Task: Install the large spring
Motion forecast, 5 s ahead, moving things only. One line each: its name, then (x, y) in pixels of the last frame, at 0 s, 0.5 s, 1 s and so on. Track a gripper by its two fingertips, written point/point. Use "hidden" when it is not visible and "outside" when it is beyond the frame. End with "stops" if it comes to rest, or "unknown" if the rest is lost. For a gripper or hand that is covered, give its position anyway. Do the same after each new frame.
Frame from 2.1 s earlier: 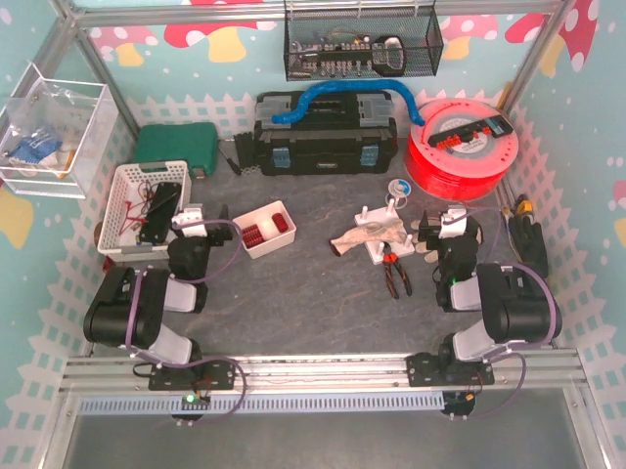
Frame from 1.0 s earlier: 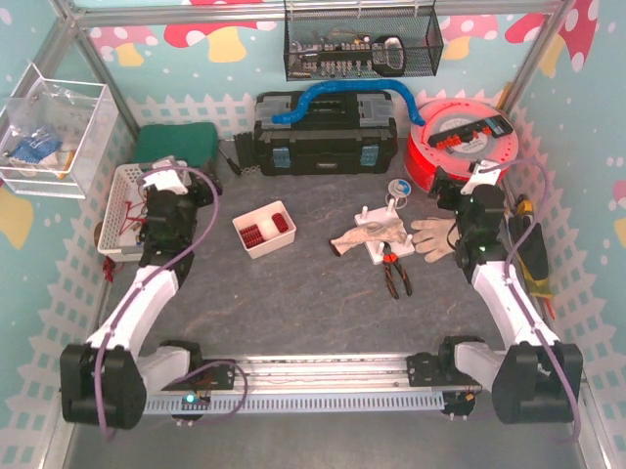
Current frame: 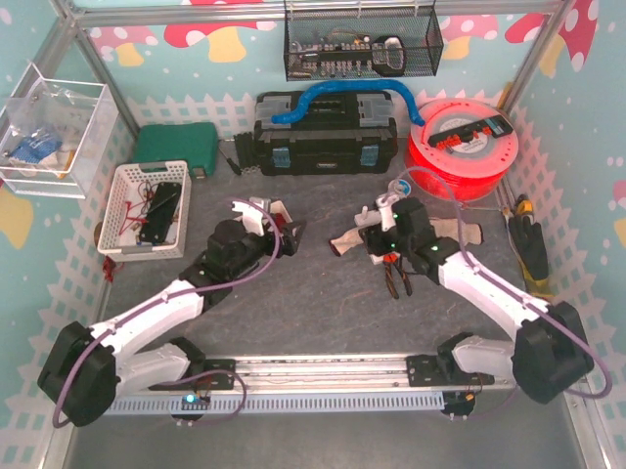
beige work glove: (370, 235) (370, 235) (370, 235) (369, 227) (362, 188) (351, 171) (335, 209) (328, 220) stops
left gripper: (279, 204)/(305, 222) (262, 219)/(297, 233) (256, 223)/(292, 234) stops
right gripper: (358, 233)/(379, 213) (351, 243)/(365, 225) (352, 246)/(361, 233) (353, 239)/(359, 230) (351, 193)/(358, 187) (338, 174)/(346, 166) (338, 190)/(356, 177) (349, 215)/(370, 202) (359, 248)/(381, 235) (376, 271)/(399, 262) (382, 277)/(404, 271)

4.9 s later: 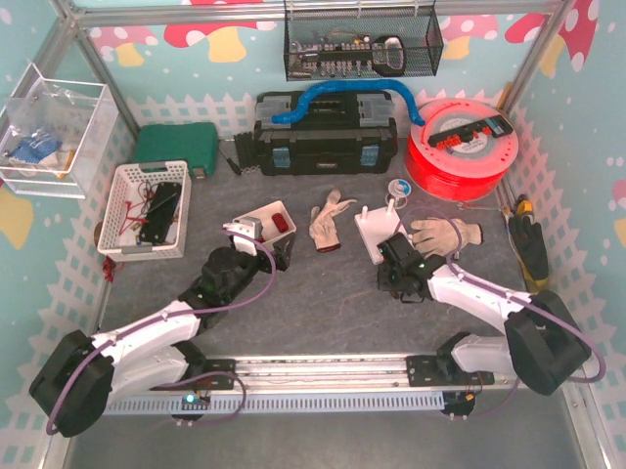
red and black pliers: hidden hidden (395, 253) (428, 242) hidden hidden (445, 272) stops
left gripper: (253, 225)/(293, 234) (253, 225)/(294, 234) (253, 225)/(294, 234) (253, 225)/(294, 235) (253, 225)/(295, 235) (253, 225)/(295, 235) (256, 210)/(287, 212) (258, 220)/(276, 220) (268, 226)/(283, 223) stops
right gripper: (381, 278)/(405, 271) (383, 276)/(399, 271) (384, 265)/(399, 259) (414, 254)/(429, 251) (425, 263)/(441, 262) (426, 262)/(453, 261) (411, 218)/(444, 213) (405, 216)/(437, 214) (400, 216)/(431, 219) stops

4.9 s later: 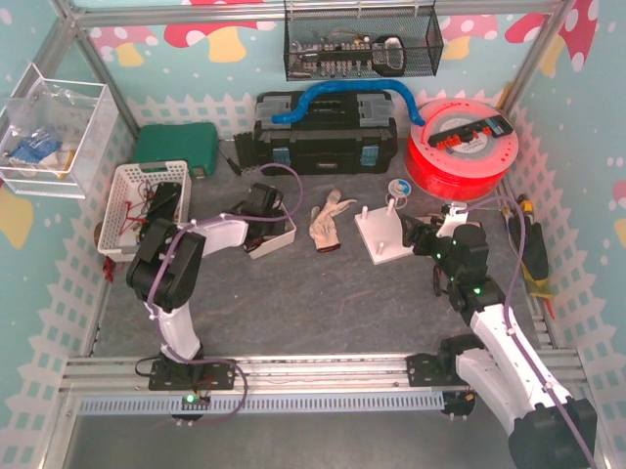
large red spring: hidden hidden hidden (299, 216) (307, 246) (311, 256) (312, 260) hidden hidden hidden hidden
left gripper: (272, 226)/(284, 222) (269, 218)/(281, 214) (270, 209)/(281, 208) (286, 211)/(296, 217) (302, 242)/(312, 252) (305, 252)/(313, 262) (306, 256)/(314, 266) (290, 240)/(313, 257) (271, 221)/(305, 238) (268, 216)/(305, 234) (269, 216)/(305, 236)
right gripper: (401, 215)/(431, 219) (402, 215)/(432, 219) (397, 215)/(427, 218) (373, 218)/(399, 212) (329, 237)/(343, 216) (322, 257)/(321, 239) (319, 263)/(314, 252) (341, 244)/(340, 235) (379, 212)/(386, 204) (387, 199)/(395, 193) (386, 199)/(395, 193)

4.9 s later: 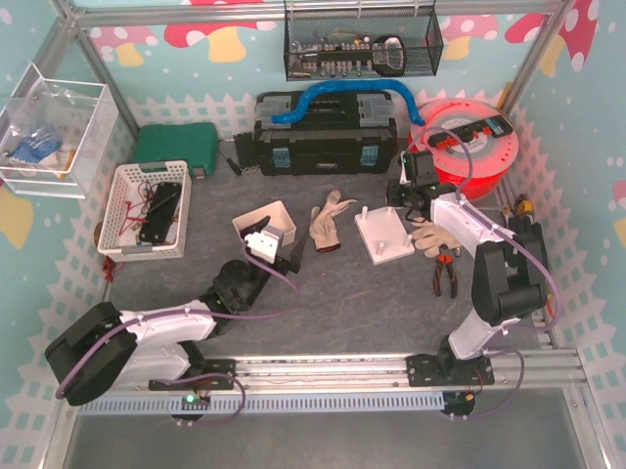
left gripper: (269, 216)/(305, 235) (270, 216)/(306, 236) (270, 216)/(306, 236) (270, 216)/(306, 236) (254, 204)/(293, 212) (233, 200)/(269, 201) (233, 209)/(259, 210) (238, 220)/(259, 225) (243, 229)/(261, 235) (246, 233)/(262, 237) (247, 233)/(261, 237)
right gripper: (386, 198)/(395, 192) (384, 200)/(395, 194) (383, 204)/(396, 200) (382, 201)/(399, 197) (378, 207)/(400, 198) (370, 226)/(392, 214) (363, 226)/(384, 220) stops

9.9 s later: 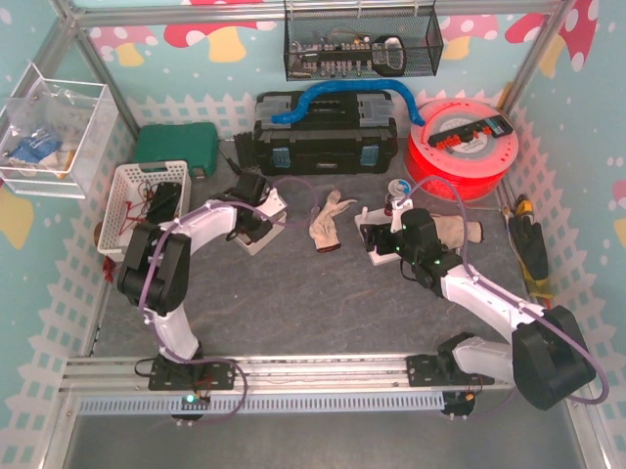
left gripper: (246, 231)/(260, 235) (244, 216)/(259, 221) (245, 211)/(261, 216) (250, 215)/(267, 221) (253, 219)/(270, 225) (249, 223)/(266, 230) (251, 223)/(265, 228) (252, 221)/(265, 226) (251, 215)/(264, 220) (252, 205)/(265, 210) (294, 201)/(301, 209)
right gripper: (360, 228)/(380, 223) (361, 227)/(381, 222) (360, 225)/(381, 221) (370, 210)/(391, 202) (379, 195)/(400, 184) (378, 193)/(398, 183) (378, 190)/(398, 181) (378, 189)/(398, 179) (379, 192)/(399, 182) (370, 196)/(387, 182) (348, 190)/(366, 184)

